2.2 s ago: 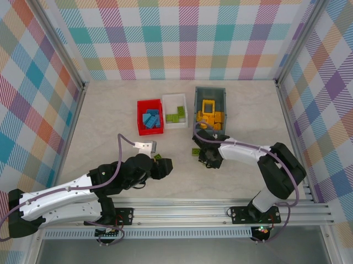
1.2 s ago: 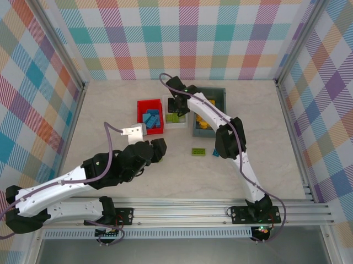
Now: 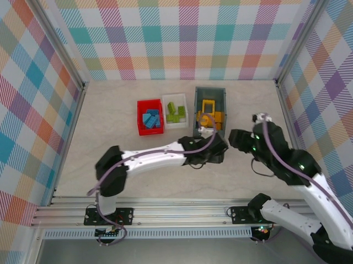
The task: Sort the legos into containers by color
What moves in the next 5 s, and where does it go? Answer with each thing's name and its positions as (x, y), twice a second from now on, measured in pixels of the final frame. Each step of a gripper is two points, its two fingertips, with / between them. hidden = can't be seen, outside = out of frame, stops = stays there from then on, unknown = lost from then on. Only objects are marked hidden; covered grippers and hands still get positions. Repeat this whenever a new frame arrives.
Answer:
robot's left gripper: (203, 151)/(218, 153) (211, 149)/(225, 153) (215, 149)/(222, 152) (204, 144)/(210, 146) (152, 115)/(158, 114) (151, 107)/(156, 105) (146, 108)/(157, 104) (165, 124)/(178, 124) (162, 151)/(174, 153) stops
robot's right gripper: (232, 132)/(247, 134) (245, 140)/(260, 144) (244, 142)/(259, 145) (236, 143)/(249, 145) (183, 152)/(195, 148) (155, 146)/(167, 141) (165, 141)/(179, 138) (198, 145)/(210, 154) (196, 147)/(204, 159) (196, 148)/(201, 158) (197, 149)/(202, 156)

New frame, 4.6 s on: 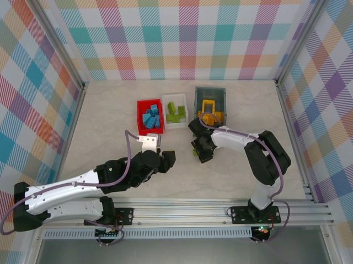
narrow green lego brick: (172, 108) (172, 108) (172, 108) hidden hidden hidden (174, 125) (174, 125) (174, 125) hidden (173, 124)
wide green lego brick: (200, 152) (199, 152) hidden (172, 117) (174, 123) (177, 130) (178, 134) stops
small square green lego brick: hidden hidden (158, 158) (158, 158) (158, 158) (158, 158) (158, 158) hidden hidden (172, 130) (172, 130)
white plastic bin: (175, 111) (175, 111) (175, 111) (175, 111) (175, 117) (174, 123) (174, 127) stops
robot's left gripper: (160, 150)/(173, 151) (161, 150)/(172, 151) (146, 142)/(158, 141) (139, 130)/(149, 125) (141, 145)/(151, 140) (141, 153)/(151, 147) (142, 157)/(152, 152) (151, 161)/(163, 156) (156, 150)/(161, 148) (169, 125)/(177, 124) (163, 119)/(176, 117)
robot's right gripper: (197, 149)/(202, 158) (197, 149)/(201, 156) (180, 134)/(185, 136) (175, 114)/(180, 114) (174, 115)/(183, 114) (168, 101)/(179, 100) (183, 133)/(186, 133) (186, 156)/(189, 156) (189, 152)/(194, 151) (193, 144)/(198, 144) (200, 142)/(210, 142)

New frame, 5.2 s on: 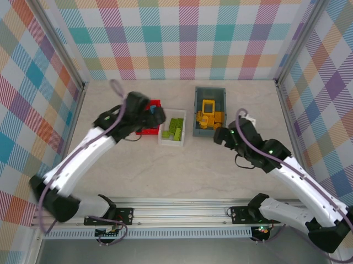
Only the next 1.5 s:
robot's left gripper: (140, 122)/(160, 115) (96, 151)/(117, 144) (102, 143)/(121, 138) (108, 134)/(127, 130)
robot's right gripper: (218, 133)/(240, 139) (245, 146)/(267, 152) (239, 139)/(259, 141) (233, 127)/(251, 128)

